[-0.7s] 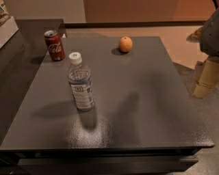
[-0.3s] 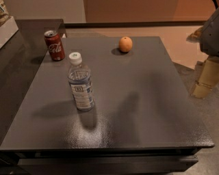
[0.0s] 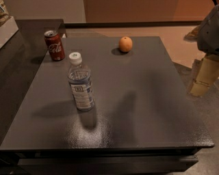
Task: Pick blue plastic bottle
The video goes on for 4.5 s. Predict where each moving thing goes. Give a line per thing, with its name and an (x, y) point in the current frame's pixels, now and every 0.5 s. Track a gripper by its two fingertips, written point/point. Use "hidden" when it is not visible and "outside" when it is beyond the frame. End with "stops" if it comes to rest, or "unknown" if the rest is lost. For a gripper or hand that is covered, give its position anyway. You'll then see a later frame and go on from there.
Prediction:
clear plastic bottle with blue label: (81, 84) (81, 84) (81, 84) (81, 84) (81, 84) (81, 84) (81, 84) (81, 84) (83, 80) (85, 77)
robot gripper: (193, 95)/(185, 38) (165, 91)/(165, 39) (137, 88)/(144, 38) (113, 87)/(123, 39) (96, 92)/(105, 41) (84, 96)/(92, 46) (81, 99)/(87, 55) (79, 96)/(82, 64) (80, 86)/(82, 66) (82, 82)/(83, 63)

